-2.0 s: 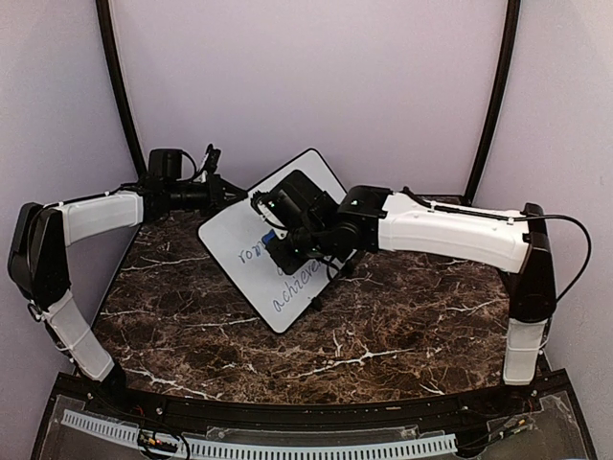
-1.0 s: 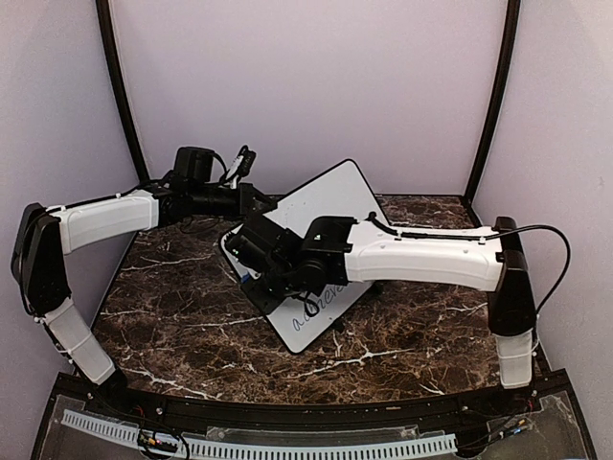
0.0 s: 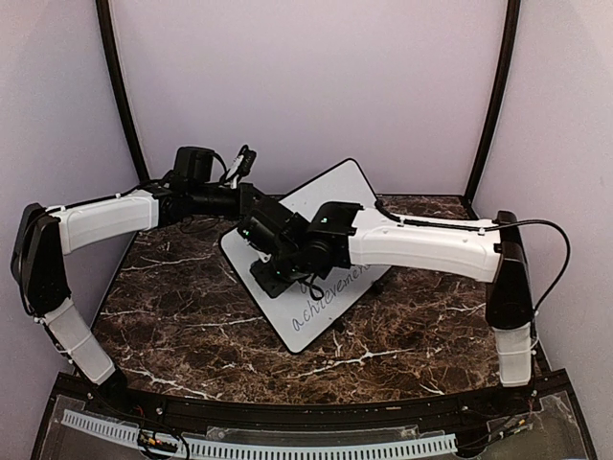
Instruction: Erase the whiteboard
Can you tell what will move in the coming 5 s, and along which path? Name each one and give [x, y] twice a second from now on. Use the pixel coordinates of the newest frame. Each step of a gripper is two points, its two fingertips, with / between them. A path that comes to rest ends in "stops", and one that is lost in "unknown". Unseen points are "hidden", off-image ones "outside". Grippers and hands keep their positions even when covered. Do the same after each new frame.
blue eraser: [267, 268] [271, 276] [270, 274] [263, 252] [267, 242] [270, 249] [277, 250] [279, 252] [278, 246] [282, 239] [292, 244]
robot's right gripper: [265, 278]/[275, 270] [268, 277]/[278, 269] [275, 289]/[284, 281] [257, 247]/[267, 240] [270, 254]/[280, 248] [272, 259]/[281, 253] [270, 249]/[280, 244] [285, 266]/[294, 260] [269, 244]/[279, 239] [292, 265]/[301, 260] [280, 236]/[290, 231]

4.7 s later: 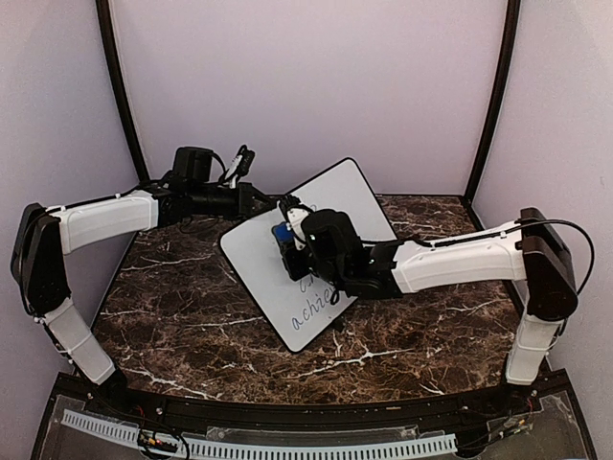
blue eraser: [284, 237] [297, 248] [281, 231] [280, 230] [297, 245] [295, 233] [306, 243] [298, 221] [308, 239] [301, 228] [316, 242]
robot's right gripper: [283, 243]/[292, 238] [293, 252]/[302, 248] [282, 243]/[291, 238] [273, 231]/[282, 226] [296, 256]/[305, 251] [290, 235]/[299, 230] [306, 254]/[315, 249] [295, 223]/[304, 219] [307, 252]/[315, 248] [295, 232]/[304, 227] [317, 255]/[326, 251]

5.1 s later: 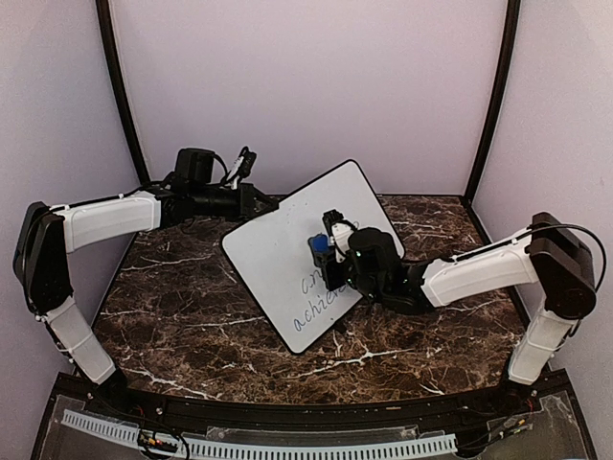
blue eraser: [321, 247] [317, 221] [316, 219] [315, 220] [326, 230] [321, 210] [324, 224] [330, 229] [335, 229] [327, 208] [339, 227]
robot's right gripper: [317, 253]/[326, 249] [312, 226]/[321, 223] [313, 241]/[321, 238] [310, 225]/[319, 222] [324, 238]/[333, 234] [315, 213]/[324, 210] [320, 235]/[328, 231] [313, 218]/[322, 214] [332, 237]/[341, 233] [322, 214]/[331, 211] [335, 236]/[344, 233]

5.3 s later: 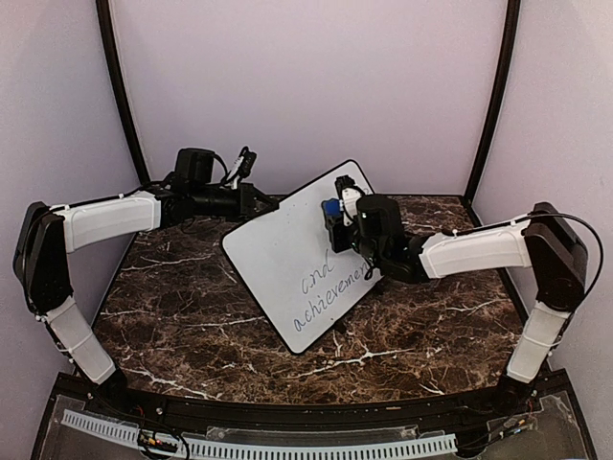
blue eraser: [333, 211] [339, 217] [328, 210] [311, 225] [299, 265] [308, 276] [295, 281] [287, 307] [283, 275] [290, 287] [270, 276]
robot's right gripper: [328, 218]/[337, 215] [334, 224]/[342, 221] [329, 215]/[337, 212] [301, 244]/[310, 240] [294, 269]/[303, 265] [312, 287]/[320, 283] [285, 270]/[293, 265] [286, 316]/[294, 310] [281, 281]/[290, 276] [295, 301]/[304, 295] [256, 274]/[265, 268]

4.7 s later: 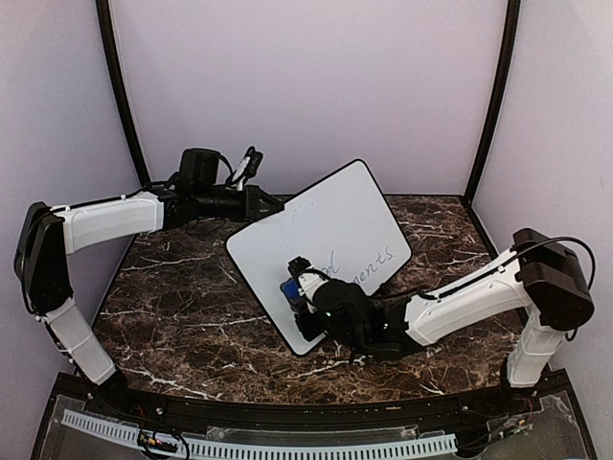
blue eraser: [293, 291] [258, 268] [277, 310] [256, 272] [266, 263] [302, 266] [317, 260] [320, 259] [317, 257] [315, 254] [325, 246]
robot's right gripper: [292, 298]/[300, 293] [256, 276]/[265, 271] [277, 317]/[285, 311] [259, 284]/[268, 278] [266, 271]/[275, 265] [301, 281]/[309, 276] [314, 262]/[322, 259] [319, 277]/[327, 274] [318, 280]/[326, 276] [314, 263]/[322, 259] [328, 273]/[336, 269]

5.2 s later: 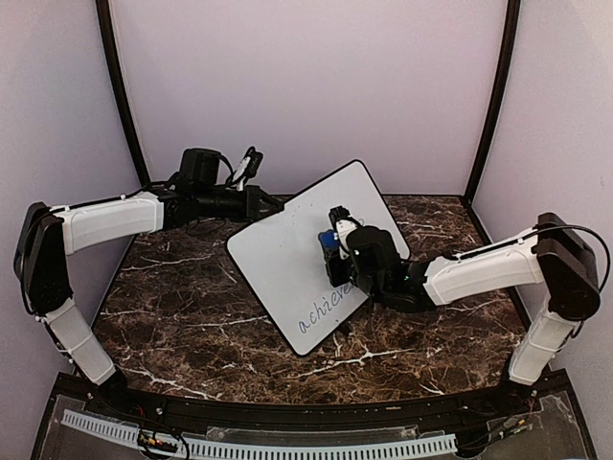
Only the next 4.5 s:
blue eraser: [329, 242] [336, 260] [331, 248] [341, 257] [336, 247] [342, 251] [341, 245] [334, 230] [355, 238] [379, 229]
robot's right gripper: [327, 249]/[336, 245] [333, 267]/[341, 264] [328, 258]/[336, 255] [336, 260]/[344, 257] [336, 259]/[344, 256] [330, 242]/[338, 239] [343, 262]/[351, 259] [325, 228]/[334, 225] [354, 254]/[361, 251] [377, 236]/[385, 234]

